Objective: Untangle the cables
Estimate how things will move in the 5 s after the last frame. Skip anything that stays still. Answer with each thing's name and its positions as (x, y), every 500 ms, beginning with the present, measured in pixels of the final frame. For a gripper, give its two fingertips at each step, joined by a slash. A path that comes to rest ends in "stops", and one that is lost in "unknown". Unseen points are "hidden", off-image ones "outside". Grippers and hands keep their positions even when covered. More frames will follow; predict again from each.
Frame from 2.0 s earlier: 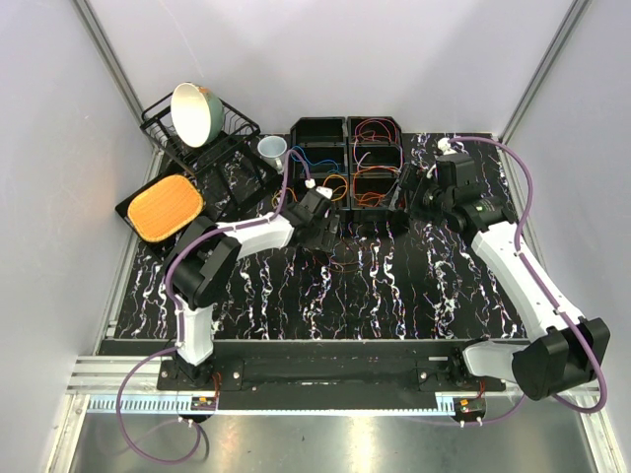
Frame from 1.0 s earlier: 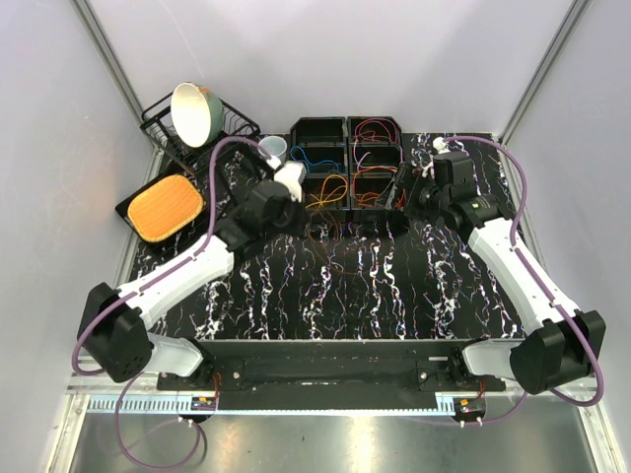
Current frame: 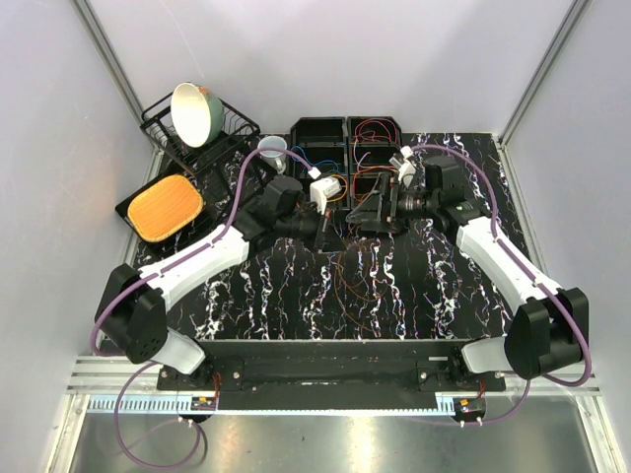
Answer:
thin brown cable: (353, 284) (348, 293) (346, 294) (343, 295) (338, 292) (333, 289) (330, 284) (329, 280) (327, 270) (326, 245) (322, 186)
left gripper: (346, 247)/(343, 250) (347, 264)/(344, 267) (345, 263)/(342, 266) (335, 255)/(332, 258) (331, 254)/(328, 257) (328, 259)/(325, 262) (327, 256)/(324, 259) (326, 242)/(326, 253) (315, 216)/(321, 246) (283, 215)/(286, 242) (257, 235)/(257, 262)
right gripper: (347, 218)/(359, 230) (351, 215)/(356, 220) (336, 240)/(339, 245) (335, 249)/(337, 254) (333, 254)/(335, 258) (330, 244)/(333, 249) (332, 248)/(334, 252) (333, 255)/(335, 259) (335, 248)/(337, 252) (333, 223)/(335, 227) (330, 164)/(332, 168)

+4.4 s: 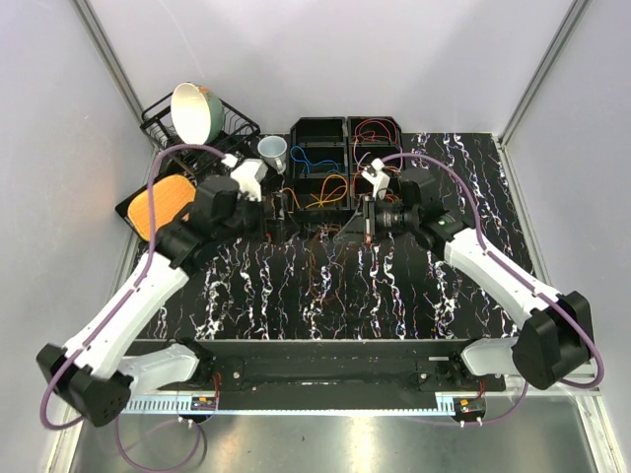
thin brown cable: (327, 260) (323, 201) (319, 142) (319, 102) (322, 101) (320, 118) (325, 127) stops
left gripper: (289, 210)/(294, 237) (264, 230)/(264, 257) (239, 250)/(234, 277) (224, 262)/(217, 289) (223, 260)/(216, 287) (219, 258)/(213, 284) (219, 258)/(213, 284) (218, 258)/(212, 285) (218, 258)/(212, 285) (223, 255)/(220, 281) (226, 253)/(225, 279)
right gripper: (334, 237)/(336, 241) (331, 179)/(333, 183) (327, 120)/(330, 124) (328, 81)/(331, 85) (330, 83)/(333, 87) (322, 90)/(325, 100) (314, 85)/(318, 105) (317, 101)/(324, 118) (353, 144)/(359, 163) (401, 204)/(399, 224) (419, 219)/(424, 236)

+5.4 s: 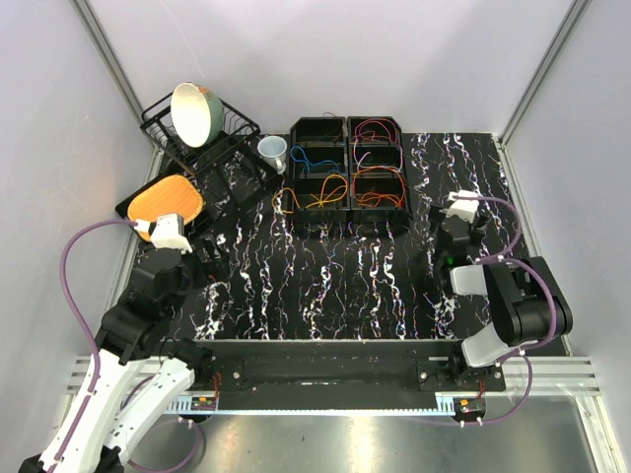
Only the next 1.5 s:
left gripper: (224, 252)/(225, 278) (231, 248)/(223, 257) (233, 241)/(207, 240) (231, 236)/(178, 236)

